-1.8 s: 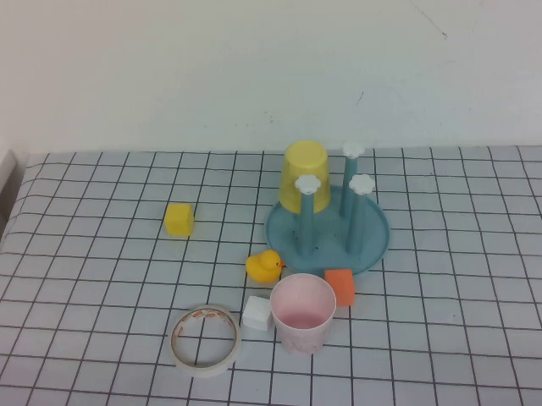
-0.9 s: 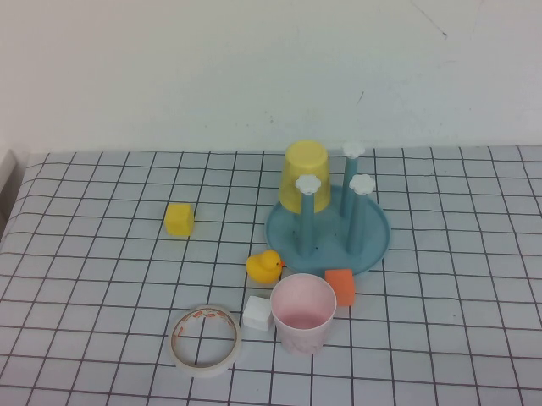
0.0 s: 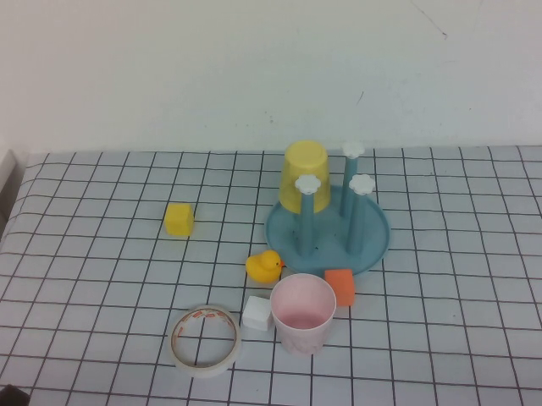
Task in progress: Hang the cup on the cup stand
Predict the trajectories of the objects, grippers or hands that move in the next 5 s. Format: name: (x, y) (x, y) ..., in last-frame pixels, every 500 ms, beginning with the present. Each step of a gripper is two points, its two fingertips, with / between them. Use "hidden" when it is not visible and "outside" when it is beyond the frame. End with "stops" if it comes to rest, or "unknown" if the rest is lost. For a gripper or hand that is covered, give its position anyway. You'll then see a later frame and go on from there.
pink cup: (303, 313) (303, 313) (303, 313) (303, 313) (303, 313) (303, 313) (299, 308) (280, 281) (261, 253) (277, 211) (302, 178)
robot's left gripper: (10, 400)/(10, 400) outside (32, 299)/(32, 299) (125, 259)/(125, 259) (255, 261)/(255, 262) (253, 276)/(290, 307) (274, 297)/(281, 301) (272, 240)/(273, 241) (226, 217)/(227, 218) (249, 152)/(250, 153) (274, 130)/(275, 131)
robot's right gripper: outside outside outside outside outside outside outside outside outside outside (478, 232)/(477, 267)

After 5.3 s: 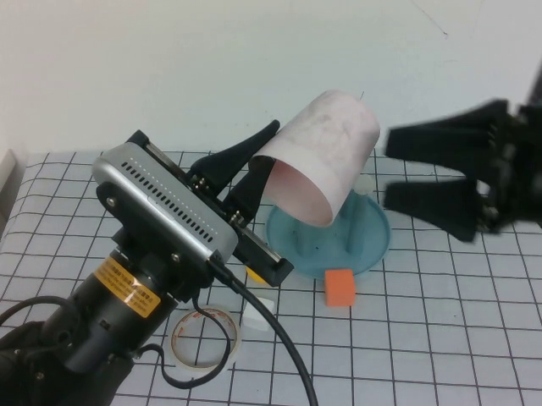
pink cup: (317, 157) (285, 138) (282, 128) (284, 134) (297, 150) (297, 130) (319, 82) (350, 79) (362, 112) (359, 113) (356, 136)
robot's left gripper: (275, 130)/(276, 131) (246, 115)/(247, 116) (241, 112)/(242, 112) (247, 115)/(248, 115) (256, 119)/(256, 120) (251, 116)/(253, 118) (226, 115)/(269, 145) (94, 223)/(97, 224) (107, 276)/(107, 276) (110, 280)/(110, 280) (111, 281)/(111, 281)
robot's right gripper: (379, 138)/(381, 186) (322, 103)/(342, 146) (296, 62)/(322, 107) (290, 71)/(316, 117) (268, 92)/(294, 133) (268, 84)/(293, 120) (283, 30)/(319, 42) (327, 60)/(373, 32) (323, 102)/(363, 77) (321, 104)/(360, 82) (318, 127)/(356, 107)

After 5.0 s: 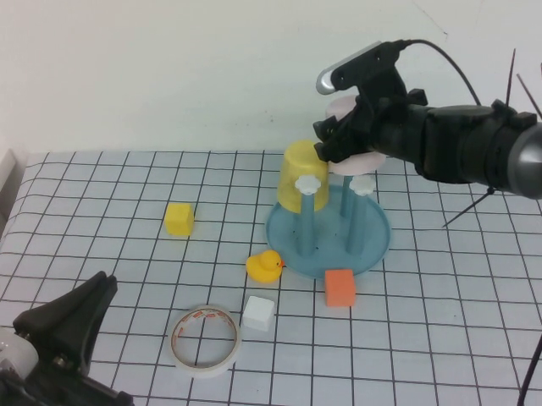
pink cup: (356, 136) (357, 153) (359, 169) stops
robot's left gripper: (111, 281)/(111, 281) (114, 286)/(115, 286) (80, 289)/(80, 289) (83, 303)/(83, 303) (82, 304)/(83, 304) (83, 305)/(83, 305) (84, 306)/(84, 306) (84, 307)/(84, 307) (85, 308)/(85, 308) (90, 313)/(91, 313) (94, 317)/(94, 317)
robot's right gripper: (318, 127)/(356, 107) (337, 112)/(386, 92) (422, 58)/(424, 57) (480, 154)/(480, 154) outside outside outside outside outside stops

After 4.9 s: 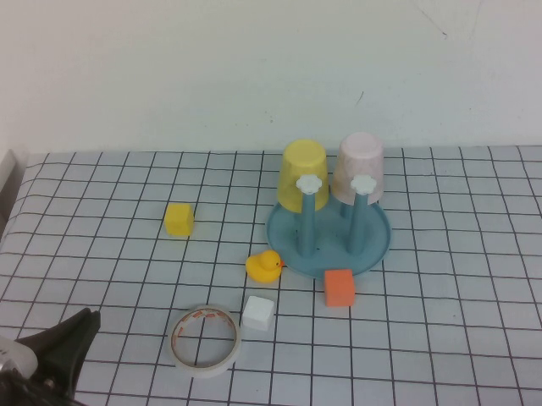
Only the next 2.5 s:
robot's left gripper: (94, 317)/(94, 317) (90, 315)/(90, 315) (67, 357)/(67, 357) outside outside outside

